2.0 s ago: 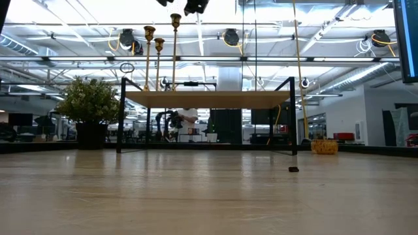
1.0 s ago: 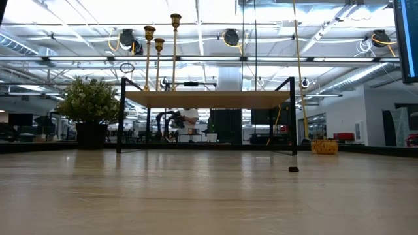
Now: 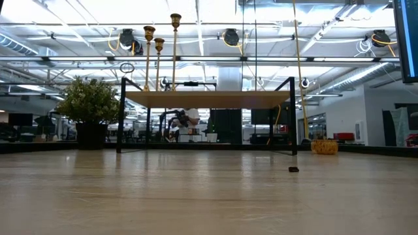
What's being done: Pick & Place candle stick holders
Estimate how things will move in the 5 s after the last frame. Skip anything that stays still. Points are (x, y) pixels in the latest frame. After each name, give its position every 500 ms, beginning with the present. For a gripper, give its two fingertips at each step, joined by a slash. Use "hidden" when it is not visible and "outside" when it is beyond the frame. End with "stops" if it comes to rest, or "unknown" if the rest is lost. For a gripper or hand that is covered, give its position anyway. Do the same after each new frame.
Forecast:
robot's right gripper: outside outside outside/(337, 8) (356, 4)/(351, 15) (356, 4)/(351, 15) (363, 11)/(359, 22) (348, 67)/(348, 70) (329, 71)/(331, 72) (320, 86)/(326, 84) (325, 92)/(326, 90) (323, 96)/(329, 99)

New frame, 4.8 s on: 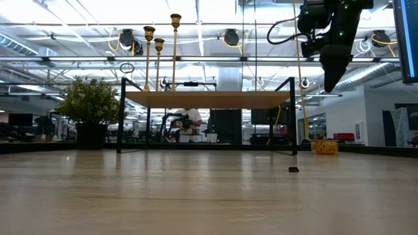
orange patterned candle holder: (325, 147) (325, 147) (325, 147) (325, 147) (325, 147) (325, 147) (326, 147) (328, 147) (334, 146) (351, 133) (333, 100)
robot's right gripper: (325, 92)/(327, 94) (322, 105)/(330, 109) (319, 118)/(330, 119) (312, 128)/(324, 128) (318, 141)/(331, 139) (315, 146)/(329, 143) (320, 155)/(334, 152) (321, 156)/(335, 153) (327, 156)/(340, 153) (338, 142)/(353, 139) (332, 113)/(350, 113)

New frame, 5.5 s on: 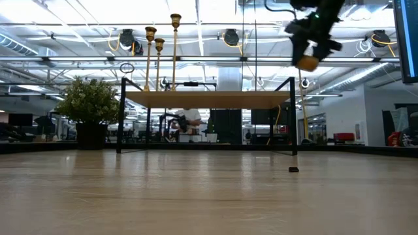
orange patterned candle holder: (307, 63) (262, 61) (239, 76) (229, 87) (224, 89) (222, 89) (221, 91) stops
robot's right gripper: (295, 69)/(308, 73) (252, 66)/(263, 69) (228, 79)/(238, 84) (217, 87)/(227, 93) (211, 88)/(221, 94) (210, 87)/(219, 93) (211, 97)/(221, 102) (208, 95)/(218, 101) (206, 94)/(218, 100) (211, 74)/(223, 79) (247, 37)/(255, 46)

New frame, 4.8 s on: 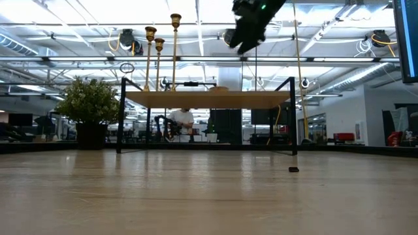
robot's right gripper: (229, 51)/(237, 57) (280, 20)/(286, 35) (343, 23)/(347, 51) (404, 75)/(417, 96) (396, 71)/(417, 93) (417, 106)/outside outside outside outside outside outside

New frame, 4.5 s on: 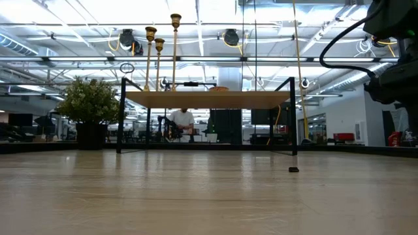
dark blue patterned candle holder: hidden hidden hidden hidden hidden (388, 111) (323, 49) (269, 19) (260, 59) (254, 78) (252, 82)
robot's right gripper: outside outside outside outside outside (390, 124)/(416, 141) (308, 43)/(322, 75) (255, 5)/(262, 32) (250, 58)/(260, 66) (246, 83)/(256, 87) (243, 92)/(252, 96)

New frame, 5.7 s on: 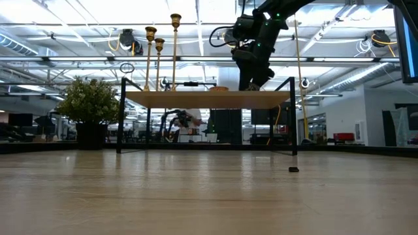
robot's right gripper: (242, 91)/(251, 96) (242, 93)/(250, 96) (243, 96)/(251, 99) (240, 95)/(249, 98) (240, 94)/(249, 98) (237, 88)/(247, 93) (250, 49)/(259, 60) (272, 9)/(278, 27) (276, 2)/(280, 21) (275, 1)/(277, 20) (305, 12)/(304, 33)

